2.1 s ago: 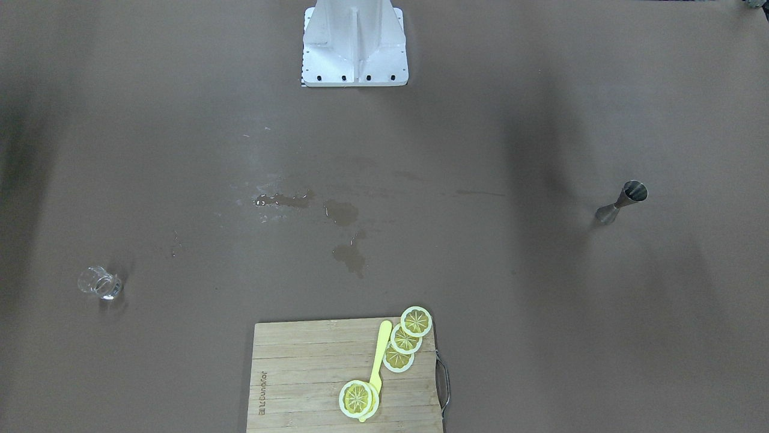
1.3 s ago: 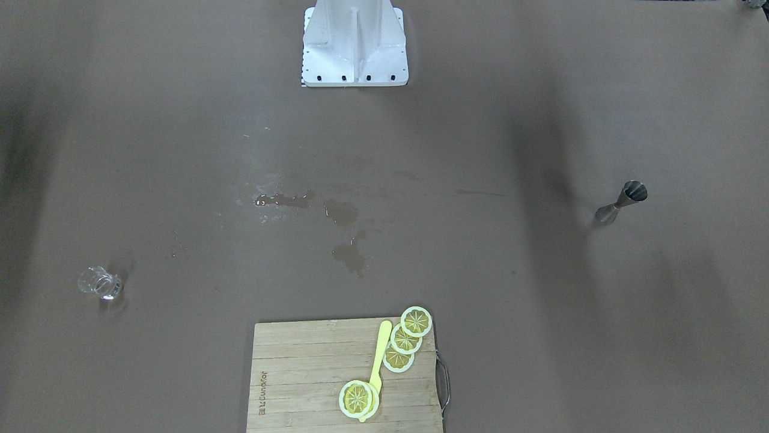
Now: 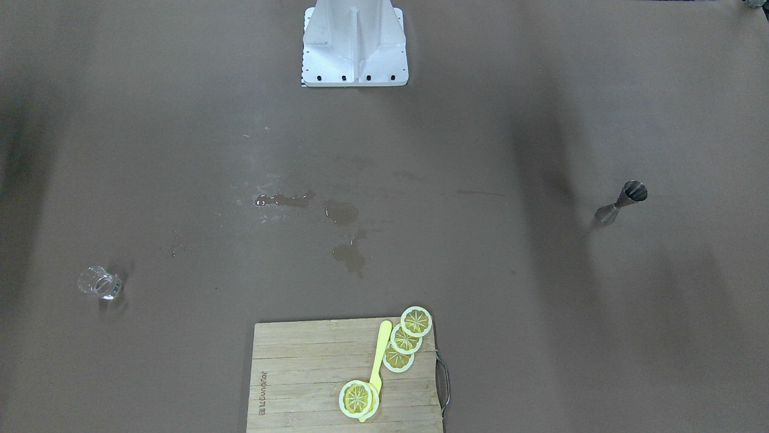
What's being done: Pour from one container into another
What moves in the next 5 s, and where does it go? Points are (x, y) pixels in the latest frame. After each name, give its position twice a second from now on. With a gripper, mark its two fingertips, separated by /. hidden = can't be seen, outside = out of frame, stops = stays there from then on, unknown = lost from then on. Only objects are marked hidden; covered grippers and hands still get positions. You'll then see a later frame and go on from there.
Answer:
robot's right gripper: outside outside outside outside outside outside outside outside outside outside (14, 229)/outside

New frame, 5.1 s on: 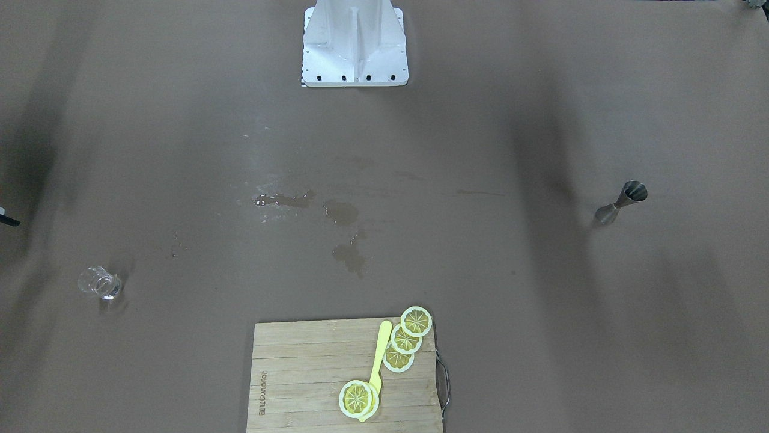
robot's left gripper: outside outside outside outside outside outside outside outside outside/(715, 172) (712, 159)/(657, 136) (715, 112)/(662, 88)
robot's right gripper: (19, 226)/outside (22, 233)/(2, 277) (38, 255)/(20, 301) (64, 257)/(51, 302) (73, 264)/(60, 309) (89, 262)/(79, 306) (103, 264)/(94, 307) (107, 265)/(99, 305) (109, 268)/(102, 303) (110, 274)/(105, 297) (103, 277)/(98, 299)

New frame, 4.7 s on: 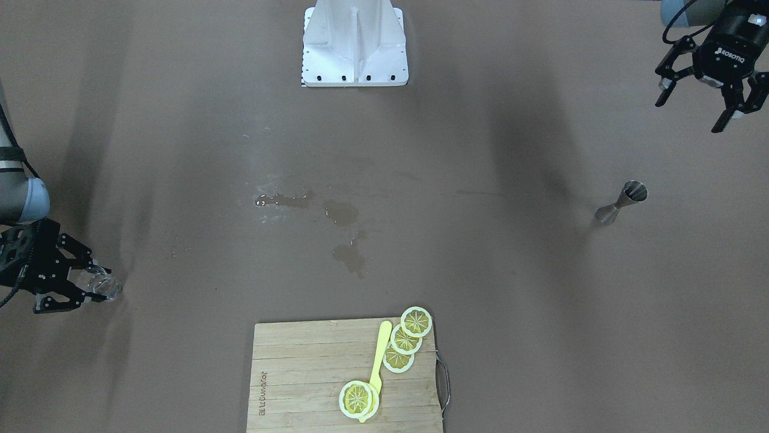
small clear glass cup: (101, 284) (88, 289) (81, 292) (89, 288) (96, 283) (102, 277) (103, 261) (104, 246) (100, 246) (95, 249) (84, 252)
robot's left gripper: (715, 133)/(661, 109) (710, 108)/(658, 85) (695, 111)/(647, 91) (686, 123)/(639, 105) (658, 139)/(614, 124) (648, 145)/(606, 130) (636, 153)/(594, 142) (633, 146)/(589, 139) (624, 147)/(583, 144) (631, 151)/(592, 151) (630, 171)/(592, 176)
robot's right gripper: (109, 275)/(104, 297) (97, 279)/(92, 302) (90, 286)/(83, 310) (93, 286)/(85, 311) (103, 279)/(96, 303) (116, 267)/(107, 293) (117, 247)/(108, 273) (118, 233)/(109, 260) (116, 235)/(107, 262) (110, 239)/(99, 266) (99, 241)/(87, 268)

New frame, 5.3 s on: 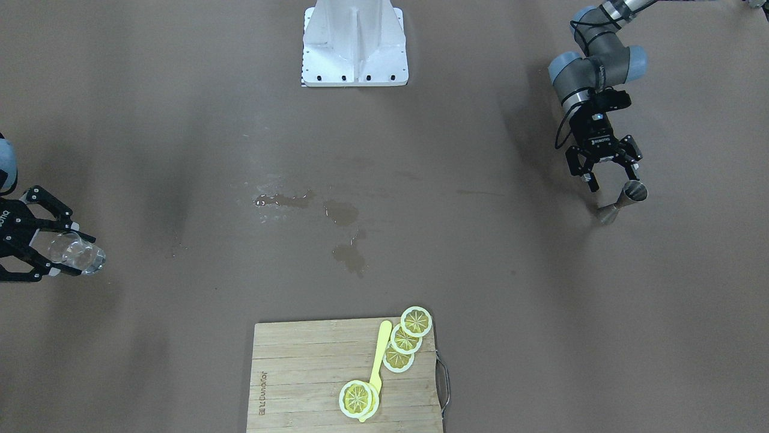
small clear glass cup: (77, 254) (73, 254) (71, 255) (73, 253) (74, 254) (74, 256) (82, 253) (96, 246) (139, 238) (185, 230) (232, 222)
steel double-cone jigger: (621, 202) (621, 202) (620, 202) (618, 201) (570, 200) (491, 198) (428, 203) (376, 214) (368, 220) (366, 225) (363, 231)
robot's left gripper: (635, 183)/(598, 191) (650, 202)/(616, 213) (645, 214)/(622, 222) (632, 220)/(622, 223) (601, 219)/(592, 222) (509, 224)/(499, 227) (425, 228)/(414, 231) (391, 243)/(380, 246) (366, 256)/(354, 258) (373, 261)/(362, 263) (382, 263)/(370, 265)
robot's right gripper: (92, 243)/(80, 271) (88, 244)/(75, 272) (86, 245)/(74, 273) (89, 244)/(77, 272) (90, 244)/(79, 272) (89, 246)/(77, 274) (94, 247)/(82, 277) (110, 237)/(97, 268) (161, 232)/(149, 263) (187, 227)/(175, 258) (240, 215)/(231, 246)

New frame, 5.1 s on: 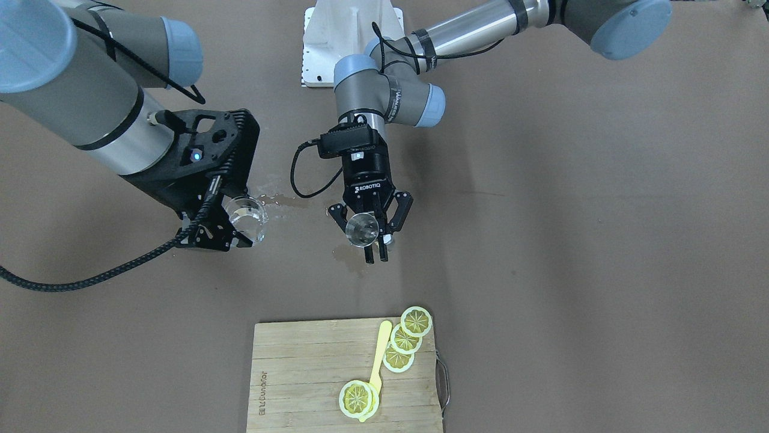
small clear glass cup: (244, 220) (288, 218) (311, 220) (329, 222) (338, 225) (346, 228) (336, 229) (336, 229) (340, 229) (344, 229) (345, 222)
steel double-cone jigger: (363, 232) (373, 233) (379, 233) (383, 232) (383, 231) (382, 230) (382, 230) hidden hidden hidden hidden
robot's left gripper: (383, 263)/(372, 265) (393, 264)/(382, 265) (401, 263)/(389, 265) stops
robot's right gripper: (253, 212)/(246, 243) (290, 212)/(285, 242) (313, 213)/(311, 243) (327, 217)/(327, 246) (341, 221)/(341, 250) (342, 221)/(345, 250) (330, 216)/(333, 246) (331, 217)/(335, 248) (339, 224)/(342, 255) (340, 217)/(344, 248) (338, 209)/(343, 240)

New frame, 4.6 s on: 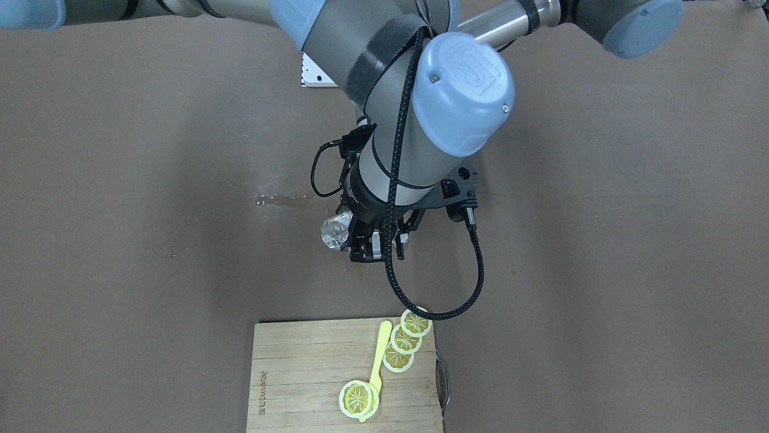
small clear glass cup: (345, 229) (345, 221) (344, 216) (345, 214) (354, 223) (363, 231) (371, 240) (309, 270) (231, 260) (187, 252) (155, 247)
steel double-cone jigger: hidden hidden hidden hidden hidden hidden hidden (384, 233) (385, 234) (392, 236) (400, 238)
robot's right gripper: (340, 216)/(344, 247) (338, 209)/(343, 239) (337, 203)/(344, 234) (333, 200)/(341, 231) (330, 203)/(339, 234) (348, 220)/(358, 251) (363, 228)/(373, 259) (305, 254)/(310, 289) (220, 254)/(220, 289) (180, 251)/(175, 283) (167, 243)/(158, 272)

